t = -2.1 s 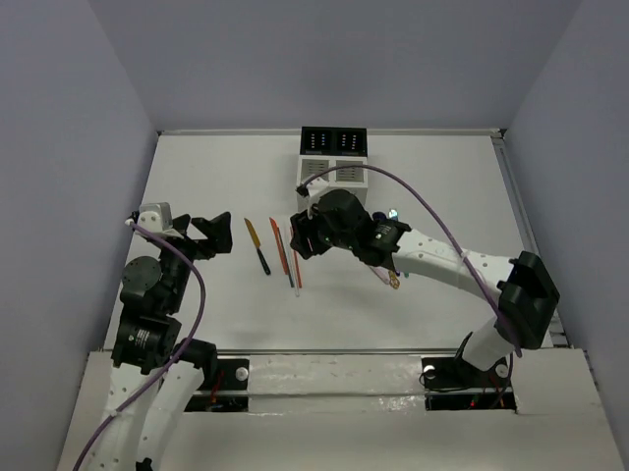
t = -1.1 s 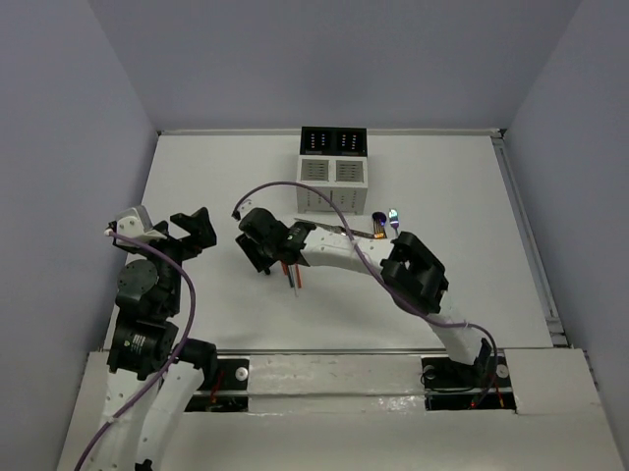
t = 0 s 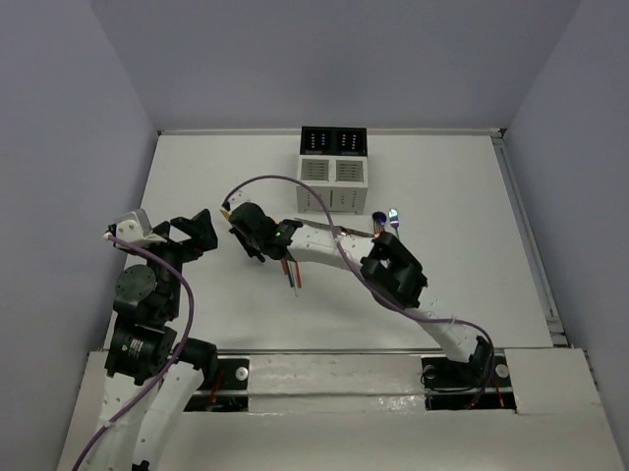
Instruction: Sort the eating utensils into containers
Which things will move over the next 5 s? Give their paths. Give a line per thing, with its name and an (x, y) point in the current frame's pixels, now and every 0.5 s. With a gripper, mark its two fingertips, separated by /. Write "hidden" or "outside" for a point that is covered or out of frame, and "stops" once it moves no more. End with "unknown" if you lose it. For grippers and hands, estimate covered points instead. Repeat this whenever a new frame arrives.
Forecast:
gold knife with dark handle: (243, 236) (292, 126) (307, 108) (310, 114) (315, 122) (311, 133) stops
left gripper: (207, 209)/(172, 220) (214, 210)/(176, 220) (220, 210)/(181, 218) (224, 210)/(185, 216) (226, 209)/(188, 215) (226, 208)/(187, 215) (228, 208)/(189, 214) (232, 210)/(195, 213) stops
right gripper: (243, 244)/(252, 256) (292, 143)/(298, 154) (306, 125)/(312, 135) (311, 129)/(317, 138) (315, 135)/(321, 146) (321, 140)/(328, 157) (348, 172)/(355, 194) (371, 218)/(379, 247) (364, 216)/(372, 246) (355, 212)/(366, 240) (346, 215)/(359, 238)

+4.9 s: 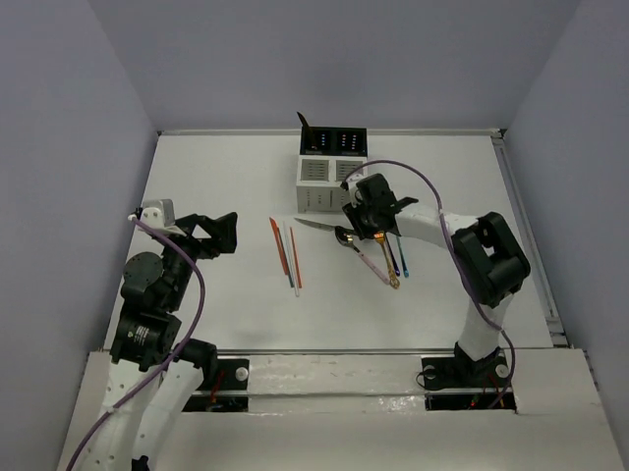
silver knife: (335, 228) (330, 227) (325, 236) (325, 237) (324, 237) (320, 230) (303, 190) (306, 106) (314, 99) (309, 118) (308, 128)
silver spoon with pink handle: (361, 254) (359, 255) (352, 264) (349, 266) stops
left gripper: (236, 213)/(197, 215) (236, 213)/(197, 215) (236, 213)/(197, 215) (237, 213)/(197, 215) (238, 214)/(198, 215) (240, 215)/(201, 215) (242, 215)/(203, 214) (247, 217)/(209, 213) (251, 215)/(213, 211) (247, 212)/(209, 209) (246, 212)/(208, 209)
right gripper: (347, 213)/(361, 237) (342, 222)/(354, 240) (332, 235)/(346, 255) (323, 230)/(335, 249) (318, 229)/(329, 244) (319, 226)/(329, 240) (308, 194)/(318, 208) (310, 117)/(316, 131) (315, 106)/(320, 120) (311, 123)/(317, 138) (316, 136)/(324, 156)

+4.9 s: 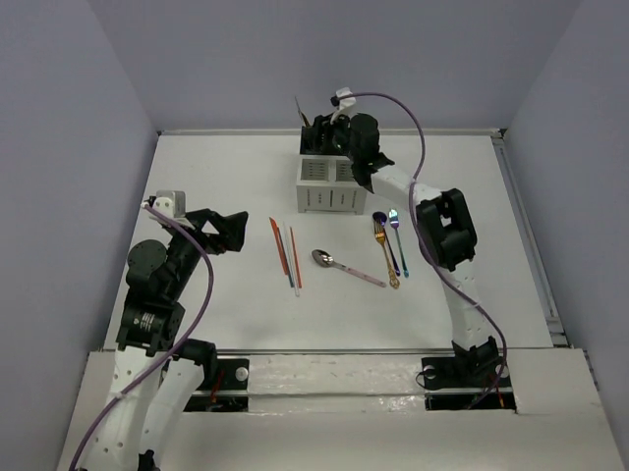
silver spoon with pink handle: (348, 268) (348, 268) (348, 268) (348, 268) (344, 270) (336, 236) (342, 173) (359, 105) (351, 113) (356, 129) (360, 132)
right gripper: (313, 126)/(318, 146) (329, 179)/(348, 195) (336, 222)/(349, 248) (328, 242)/(345, 271) (327, 252)/(342, 270) (328, 226)/(340, 244) (341, 169)/(348, 188) (358, 103)/(360, 122) (350, 111)/(353, 128) (346, 118)/(353, 136) (372, 168)/(372, 186)

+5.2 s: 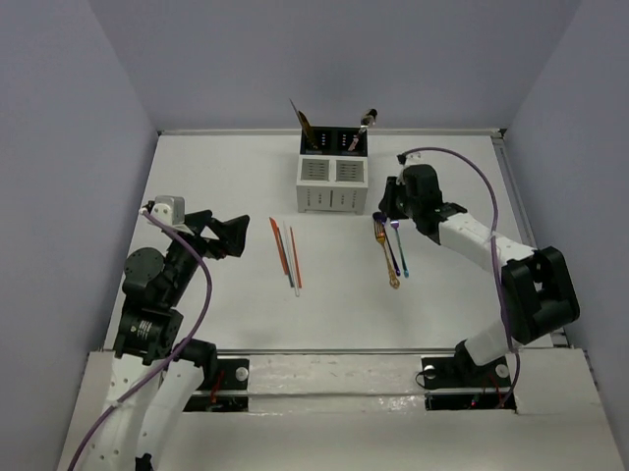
dark blue-purple spoon: (387, 242) (387, 242) (387, 242) (387, 238) (387, 233) (386, 220) (386, 176) (359, 126) (347, 106) (345, 126) (340, 135)
right gripper: (385, 192)/(381, 211) (387, 203)/(386, 227) (387, 213)/(390, 239) (383, 213)/(388, 235) (380, 211)/(385, 228) (379, 196)/(384, 212) (384, 161)/(387, 178) (358, 117)/(362, 135) (346, 98)/(349, 116) (345, 116)/(350, 133) (359, 133)/(364, 155)

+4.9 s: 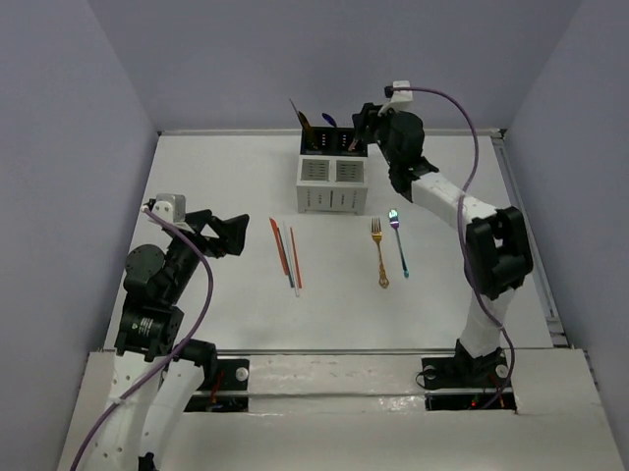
ornate gold fork: (380, 252) (380, 252) (380, 252) (380, 252) (375, 251) (360, 191) (341, 124) (346, 141) (340, 161) stops
right gripper: (354, 119)/(360, 139) (380, 190)/(380, 218) (371, 222)/(374, 251) (369, 226)/(374, 251) (371, 234)/(375, 250) (359, 186)/(365, 204) (341, 124)/(345, 142) (347, 139)/(350, 156) (354, 157)/(355, 180) (390, 202)/(387, 231) (393, 220)/(394, 244)

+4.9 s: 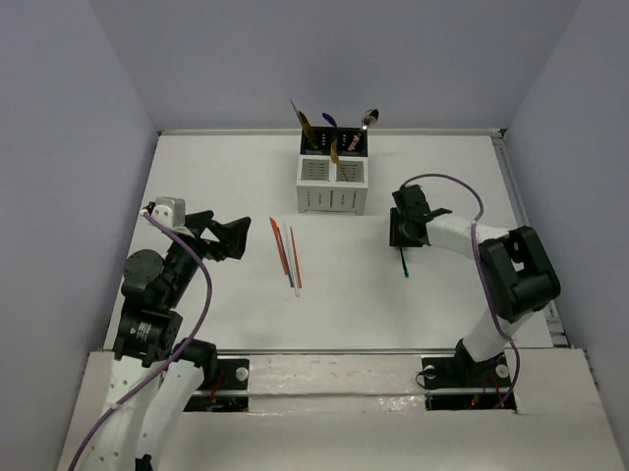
iridescent teal fork: (399, 242) (399, 240) (404, 184) (372, 146) (352, 140) (346, 152) (344, 156) stops
right gripper: (392, 220)/(393, 245) (395, 220)/(397, 237) (402, 180)/(408, 198) (372, 145)/(378, 164) (353, 139)/(360, 157) (347, 148)/(354, 167) (331, 156)/(342, 177) (282, 216)/(295, 241) (263, 229)/(276, 253) (264, 232)/(277, 253) (264, 231)/(274, 248)

